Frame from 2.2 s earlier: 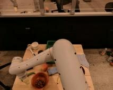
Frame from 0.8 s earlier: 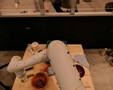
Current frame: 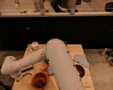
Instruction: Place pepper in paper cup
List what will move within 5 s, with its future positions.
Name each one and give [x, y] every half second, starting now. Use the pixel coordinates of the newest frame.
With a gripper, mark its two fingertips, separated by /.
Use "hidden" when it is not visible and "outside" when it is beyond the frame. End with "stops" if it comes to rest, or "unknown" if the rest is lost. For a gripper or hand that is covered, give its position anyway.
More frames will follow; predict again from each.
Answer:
green chili pepper: [24, 76] [24, 73] [24, 72] [24, 72] [24, 68] [24, 65] [25, 64] [25, 63] [25, 63] [25, 62] [24, 60]
robot's right gripper: [19, 80]/[18, 79] [19, 76]/[18, 75] [20, 74]/[19, 73] [19, 74]/[19, 73] [17, 70]/[17, 70] [20, 67]/[20, 66] [21, 64]/[21, 64] [21, 64]/[21, 63] [21, 64]/[21, 63] [21, 64]/[21, 63] [20, 61]/[19, 60]

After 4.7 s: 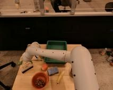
green chili pepper: [25, 62] [24, 59] [23, 56] [23, 56] [24, 54] [25, 50] [26, 48] [25, 46] [26, 45] [27, 44] [28, 43]
robot's right gripper: [21, 63]/[20, 63] [19, 59]/[19, 59] [19, 56]/[19, 55] [20, 55]/[19, 55] [20, 54]/[20, 53] [23, 50]/[22, 50] [23, 48]/[23, 47] [23, 45]/[23, 45] [24, 44]/[24, 44] [25, 43]/[25, 43] [26, 42]/[26, 41]

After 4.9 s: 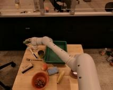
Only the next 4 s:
green chili pepper: [28, 43] [29, 42] [30, 42] [31, 42] [31, 43] [31, 43] [31, 43] hidden hidden
robot's right gripper: [26, 42]/[26, 41] [27, 41]/[27, 40] [30, 41]/[30, 40] [30, 42]/[30, 41] [30, 43]/[30, 40] [29, 47]/[30, 37] stops

